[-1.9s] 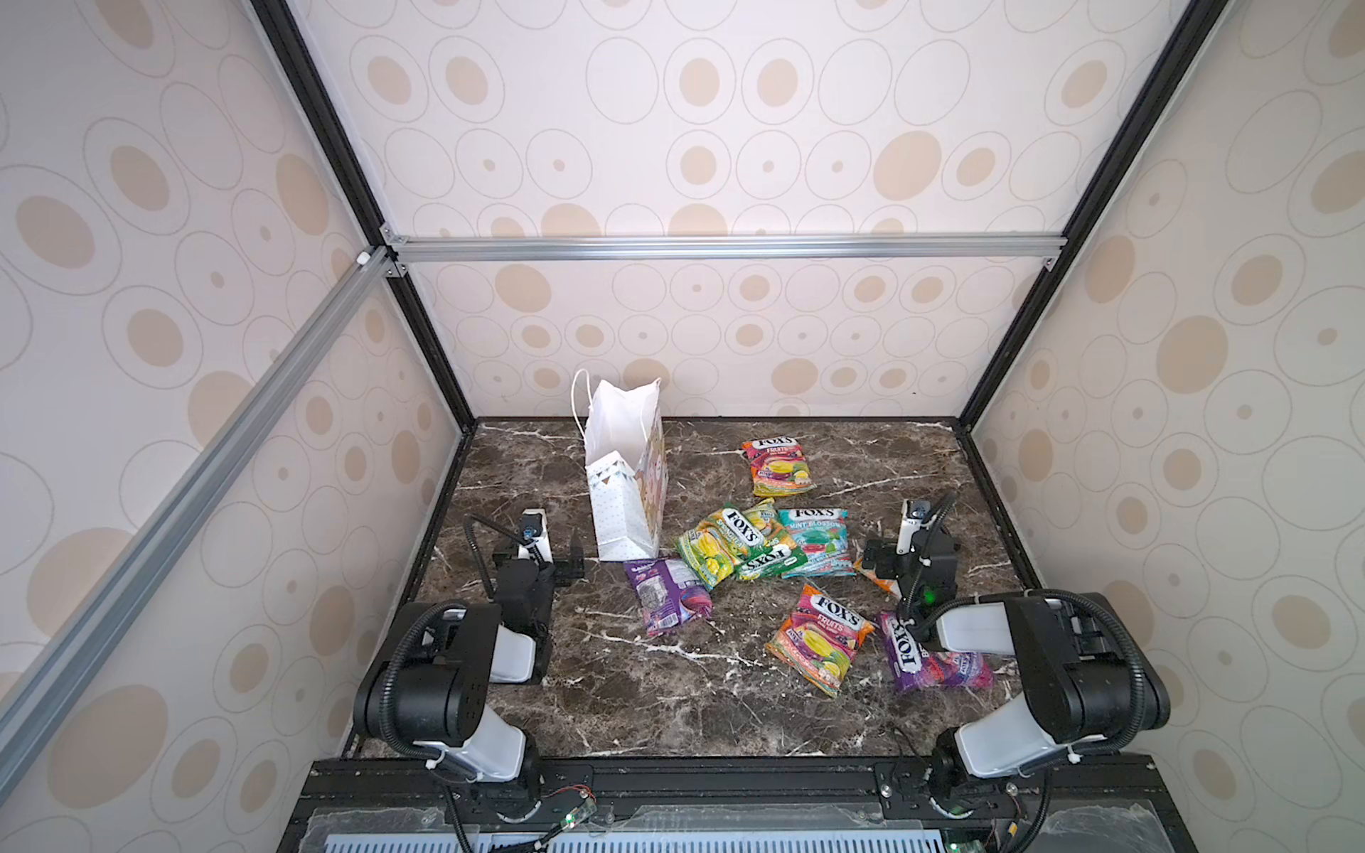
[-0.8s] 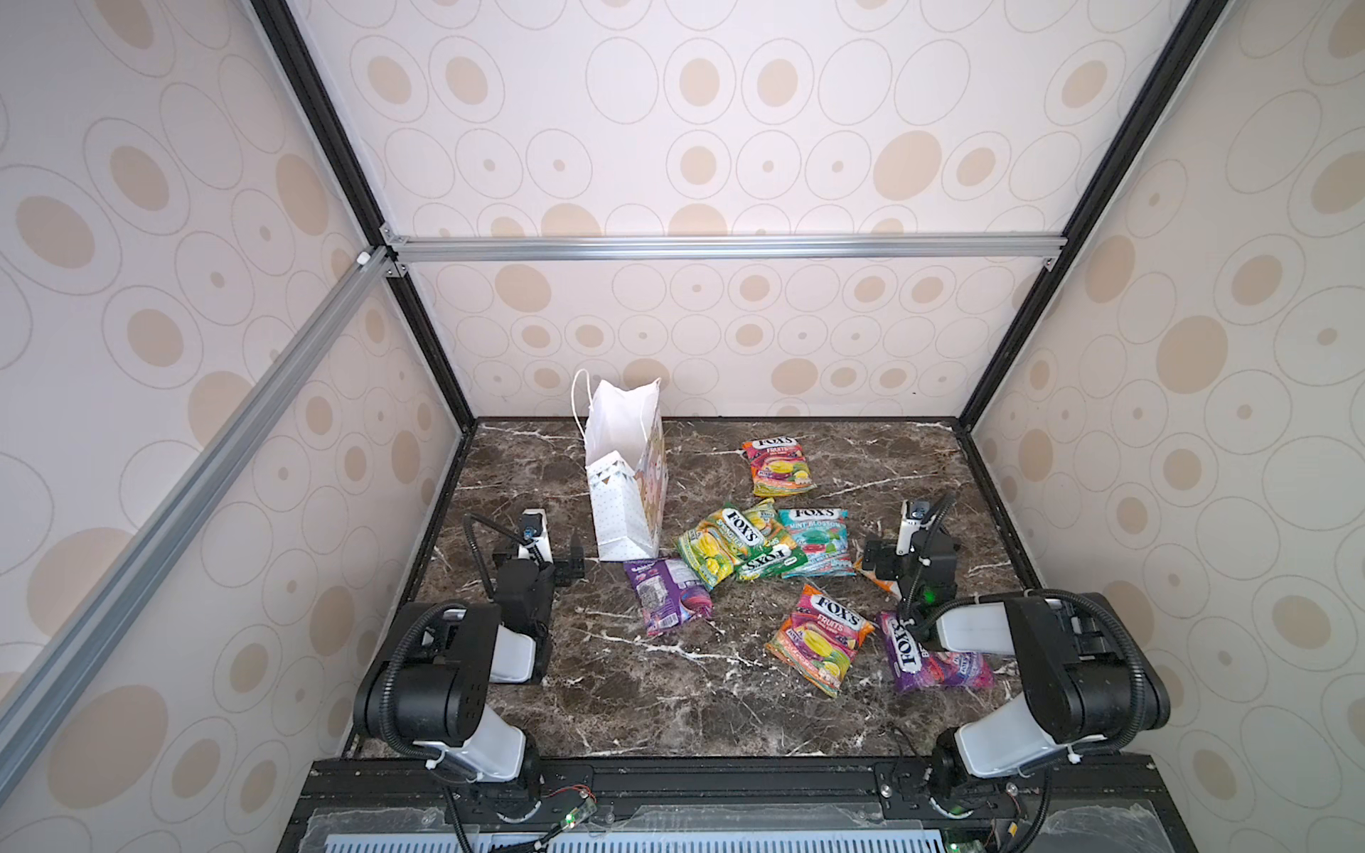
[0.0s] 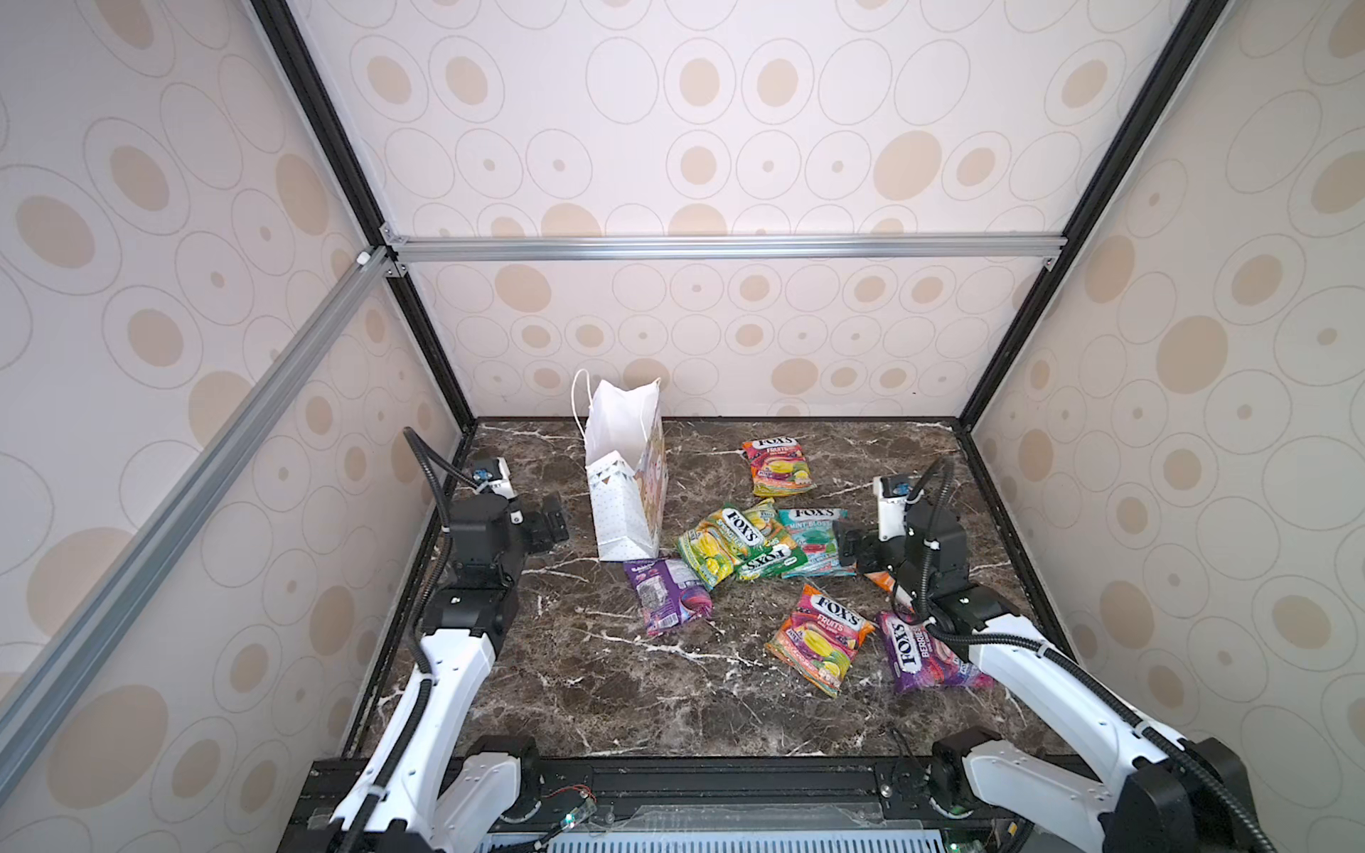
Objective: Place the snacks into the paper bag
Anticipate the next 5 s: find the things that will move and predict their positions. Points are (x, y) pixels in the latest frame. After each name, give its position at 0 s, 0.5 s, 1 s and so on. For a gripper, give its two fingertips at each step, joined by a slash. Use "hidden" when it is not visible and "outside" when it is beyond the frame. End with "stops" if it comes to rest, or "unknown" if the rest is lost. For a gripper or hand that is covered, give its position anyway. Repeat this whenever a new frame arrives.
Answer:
robot's left gripper: (501, 507)/(556, 491) (494, 418)/(555, 409) (529, 392)/(582, 390) (548, 387)/(590, 387) (563, 393)/(591, 393) (580, 397)/(581, 397) (576, 400)/(576, 400) stops
robot's right gripper: (834, 524)/(885, 516) (773, 563)/(815, 541) (762, 568)/(802, 549) (753, 571)/(792, 552) (753, 573)/(791, 555) (736, 598)/(772, 582) (721, 629)/(756, 614) (703, 623)/(733, 603) (701, 619)/(727, 603) (698, 611)/(716, 601) (706, 602)/(707, 601)

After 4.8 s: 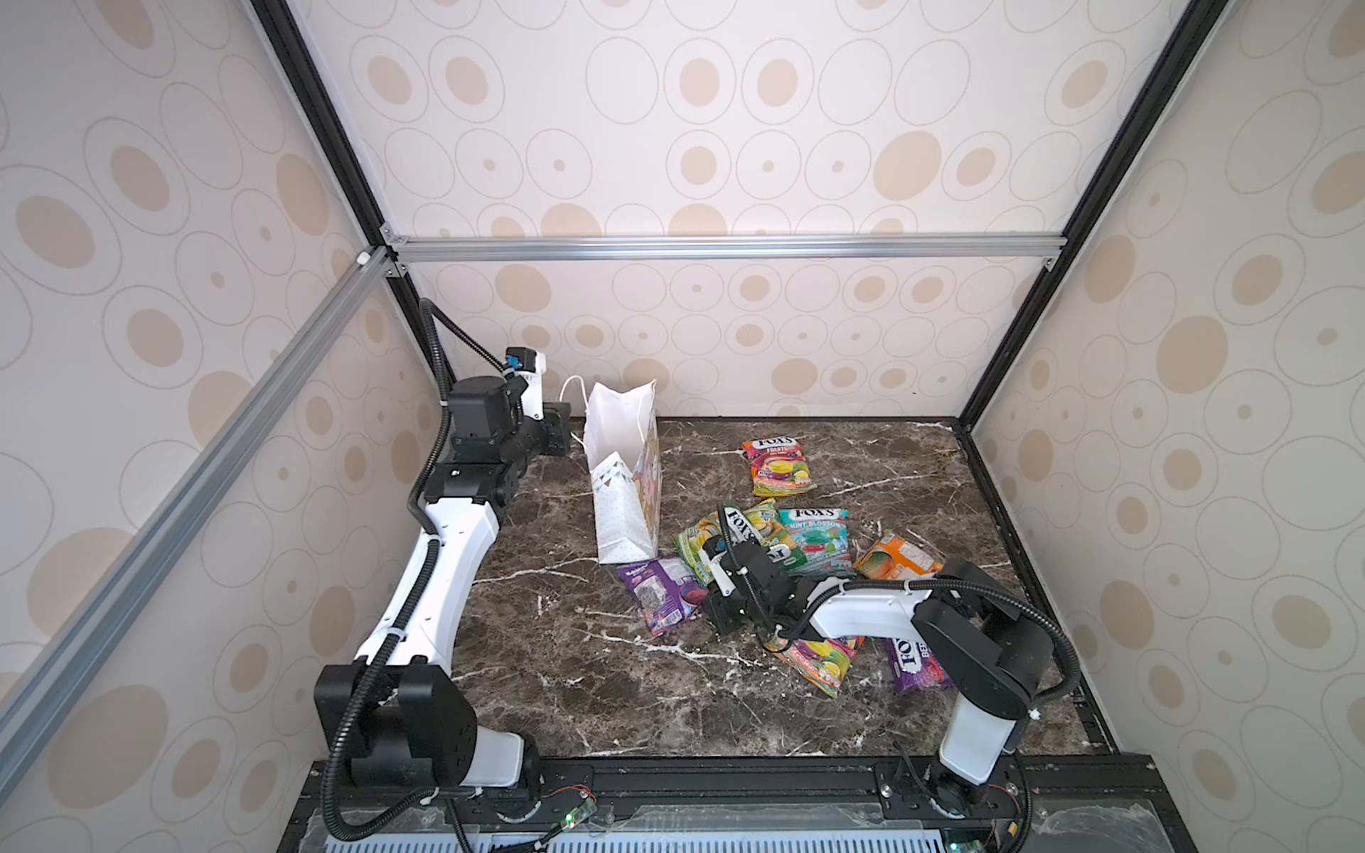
purple snack packet: (663, 593) (680, 606) (706, 618) (733, 617) (735, 567) (721, 531) (696, 495) (667, 451) (636, 423) stops
robot's right gripper: (703, 606)/(711, 602) (722, 606)/(723, 605) (749, 610)/(750, 610) (770, 616)/(771, 615) (753, 551)/(754, 550) (736, 516)/(737, 515) (711, 475)/(712, 474) (682, 428)/(683, 426) (637, 401)/(639, 399) (628, 381)/(629, 379) (639, 385)/(640, 384)

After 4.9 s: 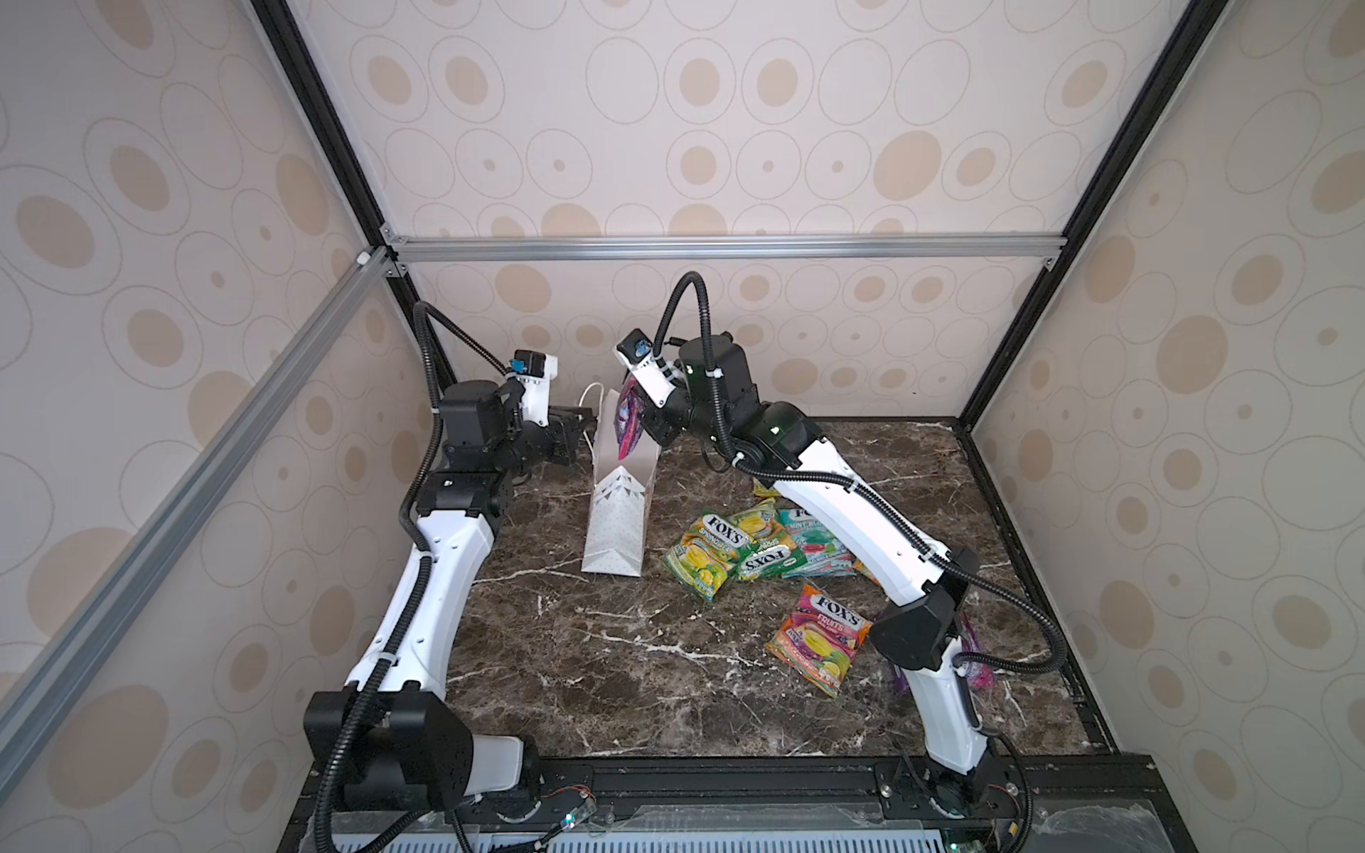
white paper bag: (621, 478) (623, 478) (627, 478) (621, 487) (619, 491) (620, 487) (621, 483) (621, 482) (621, 482) (621, 494) (621, 523)
purple snack packet: (629, 418) (631, 418) (627, 433) (621, 460) (618, 476) hidden (623, 503) (623, 503) (623, 502) (623, 501) hidden
robot's left gripper: (590, 411)/(590, 411) (590, 411)/(590, 411) (589, 411)/(589, 411) (589, 411)/(589, 411) (588, 410)/(588, 410) (588, 410)/(588, 410) (586, 409)/(586, 409) (586, 409)/(586, 409) (585, 409)/(585, 409) (579, 414)/(579, 414) (557, 427)/(557, 427)
robot's right gripper: (635, 387)/(637, 386) (637, 387)/(638, 386) (631, 394)/(633, 393) (622, 425)/(623, 423) (624, 431)/(626, 430) (614, 431)/(630, 412) (692, 411)/(726, 393) (669, 445)/(703, 431) (665, 426)/(677, 422) (664, 431)/(665, 431) (665, 434)/(667, 433)

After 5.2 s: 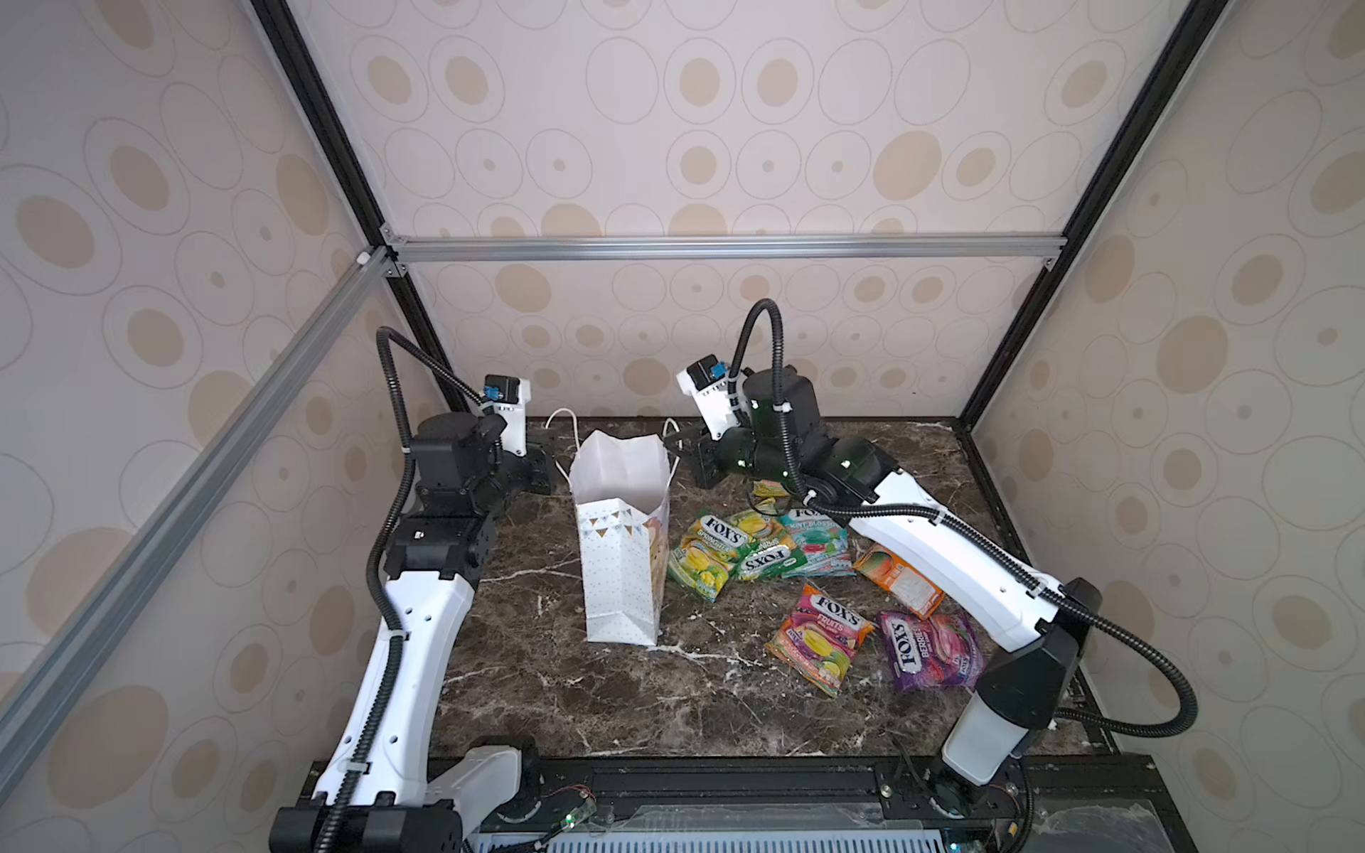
robot's left gripper: (556, 432)/(556, 432) (553, 471)/(553, 471) (541, 458)/(557, 458) (543, 437)/(556, 438) stops
robot's right gripper: (666, 442)/(667, 441) (666, 471)/(667, 470) (653, 471)/(666, 458) (656, 480)/(676, 460) (747, 506)/(778, 488) (817, 574)/(853, 567) (869, 615)/(908, 623) (856, 626)/(891, 640) (856, 627)/(886, 647) (853, 625)/(883, 645) (851, 616)/(879, 638)

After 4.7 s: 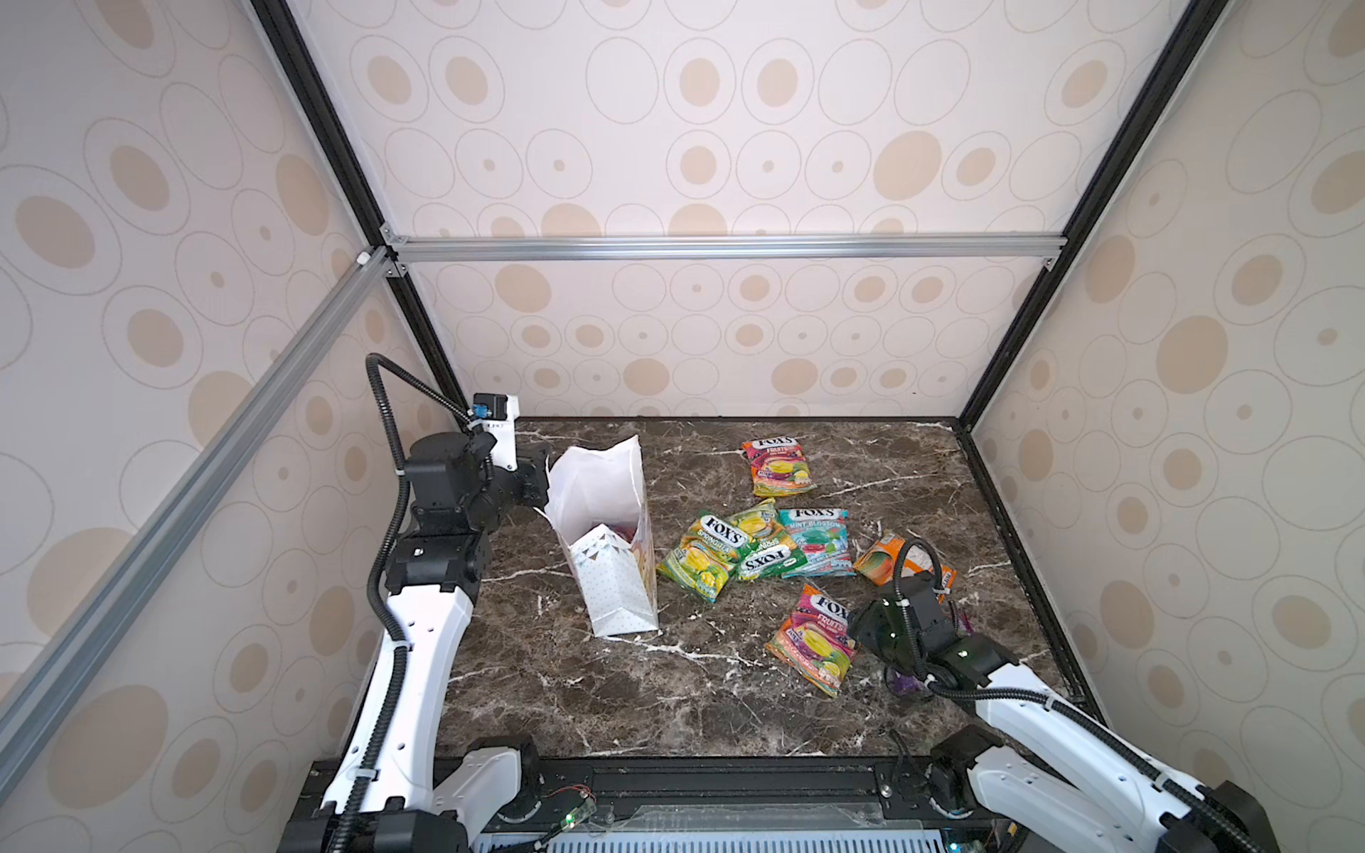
orange and pink Fox's packet: (819, 638) (819, 638) (819, 637) (819, 636) (819, 635) (821, 639) (823, 641) (819, 630) (810, 605) (796, 577) (761, 546)
robot's right gripper: (852, 616)/(881, 637) (848, 615)/(876, 637) (848, 614)/(875, 637) (843, 605)/(867, 627) (847, 608)/(862, 622) (852, 617)/(853, 618) (852, 619)/(853, 620) (841, 598)/(842, 598) (822, 566)/(823, 567) (803, 544)/(804, 544) (772, 511)/(773, 510)

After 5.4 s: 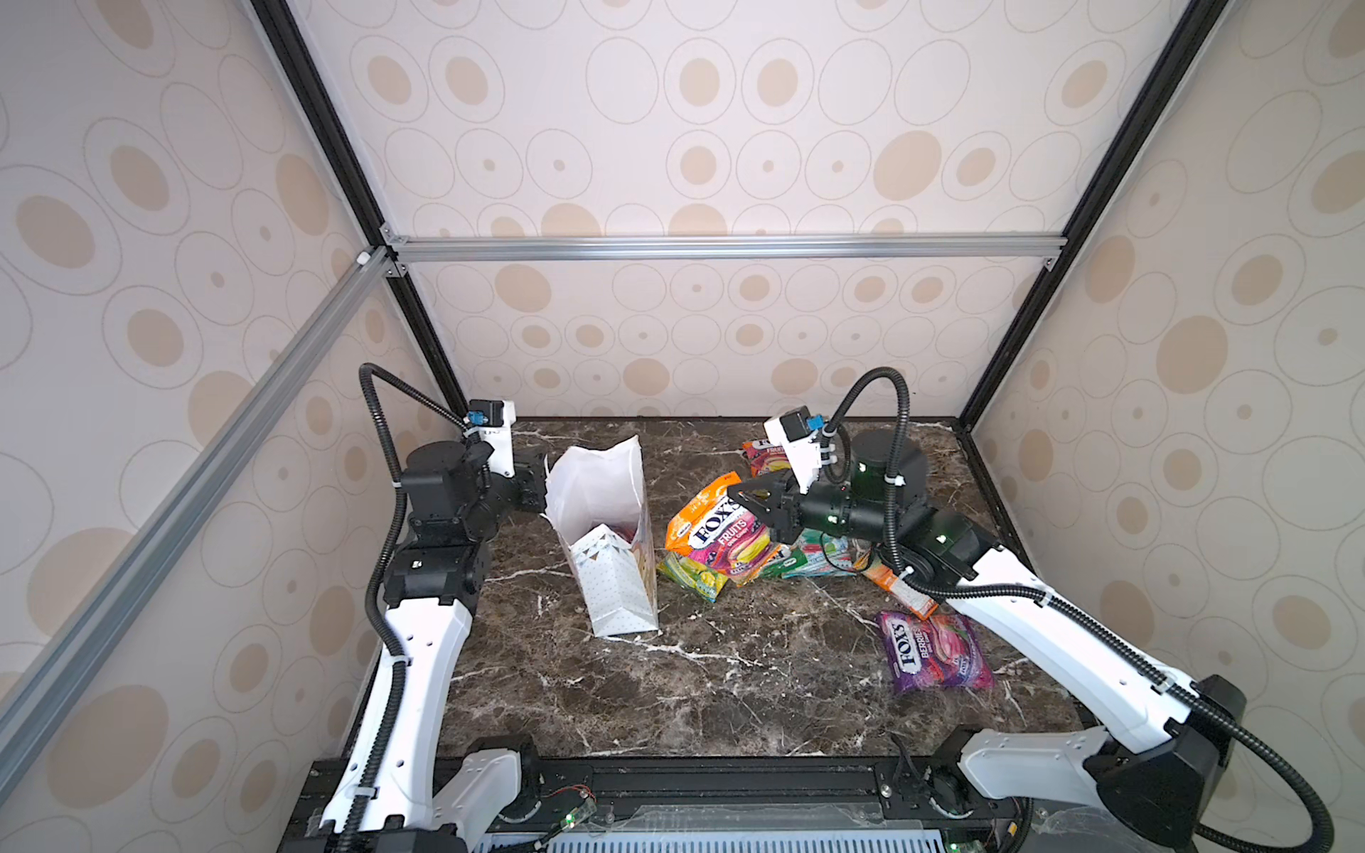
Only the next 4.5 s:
orange and pink Fox's packet: (723, 531) (678, 503) (630, 480) (581, 460) (554, 446) (563, 441) (581, 443) (588, 453) (591, 463) (592, 476)
robot's right gripper: (729, 490)/(729, 489) (682, 466)/(683, 465) (634, 440)/(635, 439) (585, 414)/(586, 413) (550, 403)/(550, 401) (576, 387)/(577, 386) (582, 400)/(582, 400) (591, 406)/(591, 406) (590, 423)/(590, 422) (587, 439)/(586, 439)

